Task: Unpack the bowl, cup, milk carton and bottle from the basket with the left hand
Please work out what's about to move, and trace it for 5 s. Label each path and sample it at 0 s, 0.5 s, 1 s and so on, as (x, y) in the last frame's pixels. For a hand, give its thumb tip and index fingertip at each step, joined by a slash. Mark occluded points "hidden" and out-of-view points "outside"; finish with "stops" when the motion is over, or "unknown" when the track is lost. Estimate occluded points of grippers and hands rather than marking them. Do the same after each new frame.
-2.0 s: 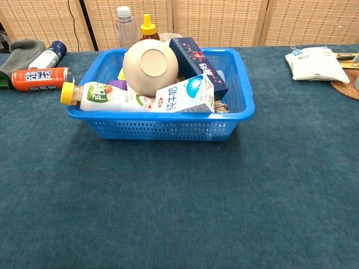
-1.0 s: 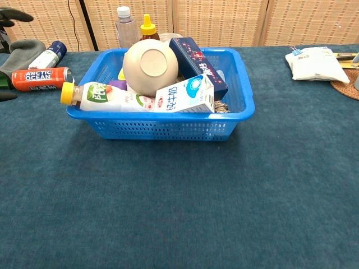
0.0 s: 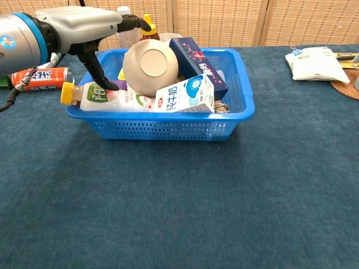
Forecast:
beige bowl: (150, 67) (152, 66) (152, 66) (147, 48) (80, 4) (30, 50) (29, 89) (12, 115) (6, 122) stops
left robot hand: (118, 89)/(150, 30) (132, 83)/(159, 27) (137, 80)/(158, 38) (129, 63)/(148, 17) (60, 14)/(79, 0) (11, 65)/(22, 27) (19, 103)/(26, 49) (33, 90)/(44, 23) (79, 65)/(96, 5) (118, 61)/(135, 16) (133, 69)/(144, 41)

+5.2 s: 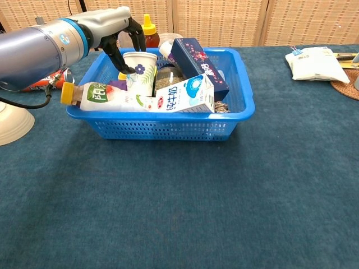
floral paper cup: (140, 73) (139, 71) (134, 55) (75, 30) (47, 54) (40, 86) (35, 91) hidden hidden (35, 91) hidden
white and blue milk carton: (186, 98) (186, 98) (186, 98) (186, 98) (186, 98) (186, 98) (186, 98) (186, 98) (186, 98) (186, 97) (188, 85)
dark blue box: (200, 69) (200, 69) (200, 69) (200, 69) (200, 69) (200, 69) (200, 69) (200, 69) (200, 69) (200, 69) (204, 77)
left robot hand: (135, 71)/(144, 51) (136, 71)/(141, 50) (132, 56)/(134, 33) (72, 30)/(74, 9) (33, 50)/(42, 17) (42, 73)/(56, 17) (88, 83)/(109, 14) (147, 99)/(171, 28) (194, 112)/(216, 47) (210, 108)/(223, 70) (212, 84)/(216, 64)

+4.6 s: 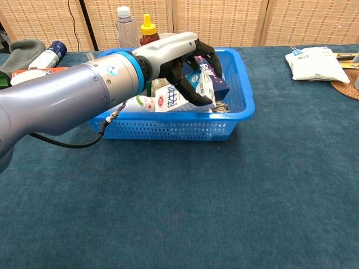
white and blue milk carton: (186, 96) (188, 82) (172, 31) (39, 0) (38, 57) (57, 141) stops
white juice bottle with yellow cap: (119, 100) (119, 100) (119, 100) (119, 100) (119, 100) (119, 100) (119, 100) (119, 100) (121, 99) (122, 94) (111, 74)
dark blue box: (200, 69) (205, 78) (208, 81) stops
left robot hand: (212, 101)/(220, 77) (211, 80)/(214, 61) (182, 11)/(186, 0) outside (39, 47)/(44, 27) (48, 64)/(58, 4) (59, 91)/(77, 31) (72, 110)/(95, 52) (84, 104)/(104, 64) (88, 92)/(102, 69) (84, 50)/(92, 35)

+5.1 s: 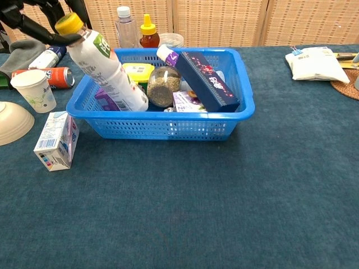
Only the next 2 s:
white juice bottle with yellow cap: (105, 67) (77, 24) (38, 32) (46, 65) (49, 79)
left robot hand: (81, 37)/(87, 24) outside outside (22, 36)/(35, 3) outside

